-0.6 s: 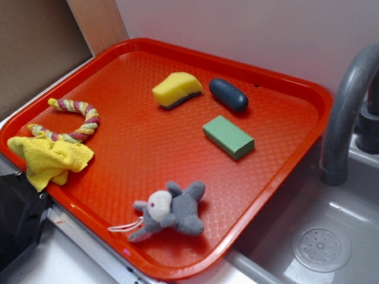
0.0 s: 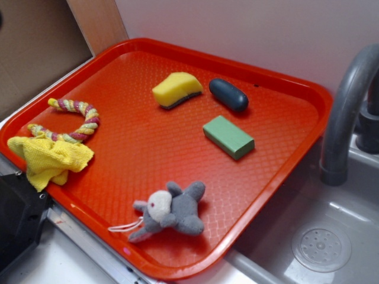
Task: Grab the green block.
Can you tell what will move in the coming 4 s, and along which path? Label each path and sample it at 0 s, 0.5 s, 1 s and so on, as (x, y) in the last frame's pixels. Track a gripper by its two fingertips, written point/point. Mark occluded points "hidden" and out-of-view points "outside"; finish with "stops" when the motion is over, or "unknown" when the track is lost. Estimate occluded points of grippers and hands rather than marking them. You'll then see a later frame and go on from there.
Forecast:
green block: (229, 137) (229, 137) (229, 137) (229, 137) (229, 137) (229, 137) (189, 104) (140, 63) (110, 38)
robot's right gripper: outside/(20, 26) (61, 57)/(114, 43) (157, 108)/(206, 78) (199, 145)/(244, 114) (219, 146)/(259, 118) (232, 152)/(270, 127) (233, 156)/(262, 139) (191, 97)/(228, 89) (102, 17)/(133, 15)

